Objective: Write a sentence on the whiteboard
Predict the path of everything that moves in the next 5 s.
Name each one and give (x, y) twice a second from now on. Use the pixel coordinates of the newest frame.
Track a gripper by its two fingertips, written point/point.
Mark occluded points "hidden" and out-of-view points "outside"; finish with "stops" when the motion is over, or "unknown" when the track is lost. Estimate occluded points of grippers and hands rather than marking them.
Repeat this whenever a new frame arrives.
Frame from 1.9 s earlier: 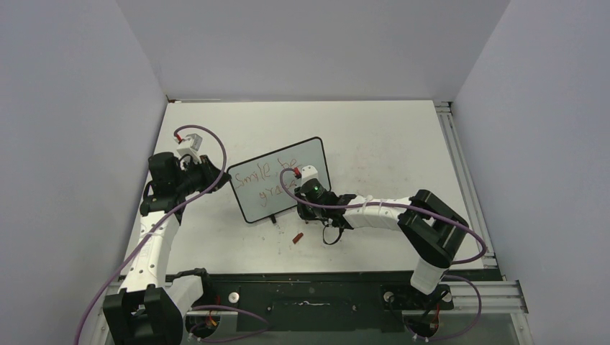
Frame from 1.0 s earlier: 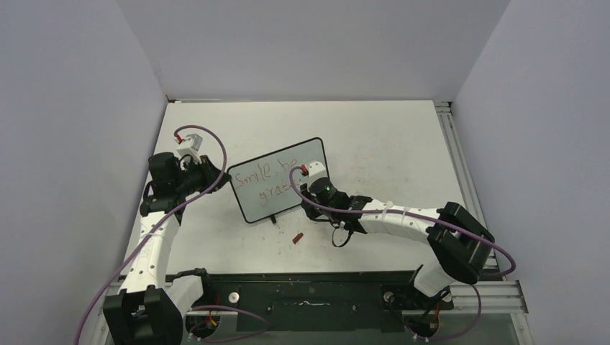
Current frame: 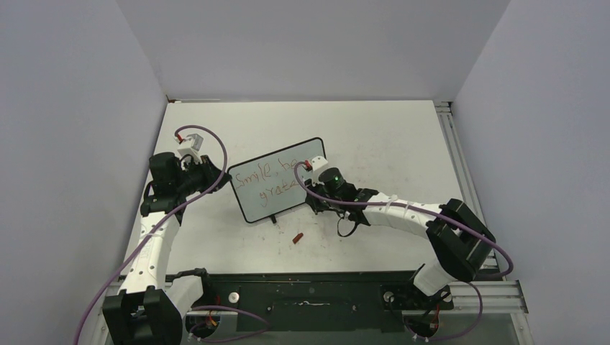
white marker pen: (311, 195) (309, 196) (307, 195) (307, 195) (306, 198) (306, 203) (305, 208) (313, 210) (317, 226) (318, 242) (315, 255)
robot's left gripper: (229, 176)/(231, 176) (229, 176)/(231, 176) (229, 176)/(231, 175) (228, 176)/(231, 175) (228, 176)/(231, 175) (229, 176)/(231, 176) (229, 176)/(231, 176) (220, 175)/(237, 176) (235, 172)/(257, 188) (279, 212)/(285, 242) (299, 237)/(297, 267)
robot's right gripper: (308, 200)/(311, 197) (306, 200)/(310, 198) (304, 199)/(308, 197) (304, 199)/(308, 197) (304, 204)/(307, 202) (306, 210)/(309, 208) (303, 214)/(306, 212) (310, 217)/(314, 214) (325, 209)/(328, 208) (313, 261)/(314, 260) (309, 273)/(311, 273)

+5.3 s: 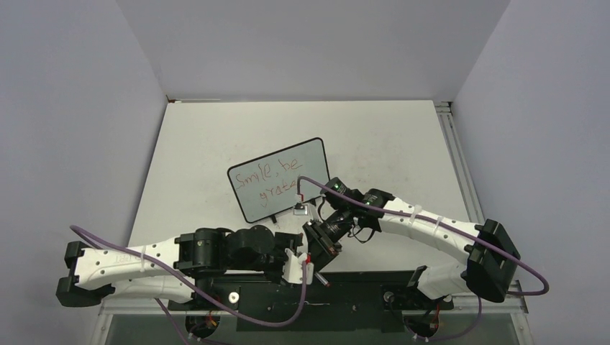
white marker pen: (313, 263) (316, 256) (321, 247) (325, 239) (324, 238) (324, 238) (330, 223) (335, 208) (327, 197) (320, 193) (319, 192)
robot's left gripper: (302, 246)/(299, 268) (303, 263)/(303, 266) (301, 251)/(301, 254) (303, 247)/(304, 250) (304, 250)/(305, 253) (304, 250)/(305, 253) (305, 248)/(306, 254) (280, 198)/(295, 222) (221, 174)/(246, 179) (221, 177)/(241, 179) (227, 180)/(243, 181)
robot's right gripper: (308, 275)/(310, 274) (310, 275)/(311, 274) (315, 244)/(326, 239) (313, 246)/(324, 239) (308, 246)/(311, 244) (308, 248)/(312, 246) (310, 249)/(312, 248) (327, 206)/(331, 204) (320, 193)/(324, 192) (312, 188)/(316, 187) (312, 187)/(316, 186)

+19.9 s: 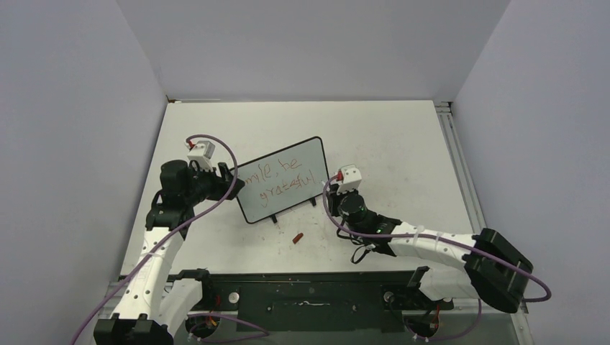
white marker pen: (335, 198) (347, 196) (359, 197) (370, 196) (372, 195) (372, 197) (368, 195) (361, 189) (353, 190) (342, 211) (337, 216)
red marker cap: (297, 238) (297, 238) (297, 238) hidden hidden hidden hidden hidden (290, 194) (298, 223) (299, 225)
robot's left gripper: (227, 180)/(243, 181) (223, 181)/(241, 184) (269, 201)/(283, 211) (293, 240)/(305, 249) (294, 239)/(305, 247) (296, 237)/(305, 243) (296, 237)/(301, 241) (296, 226)/(299, 228) (283, 205)/(285, 209) (292, 222)/(293, 226) (294, 226)/(295, 230)
robot's right gripper: (328, 192)/(332, 191) (340, 190)/(345, 189) (354, 190)/(358, 189) (366, 190)/(370, 190) (367, 191)/(371, 190) (366, 193)/(370, 193) (365, 193)/(369, 193) (353, 194)/(357, 194) (350, 191)/(352, 190) (341, 210)/(342, 209) (335, 216)/(335, 215)

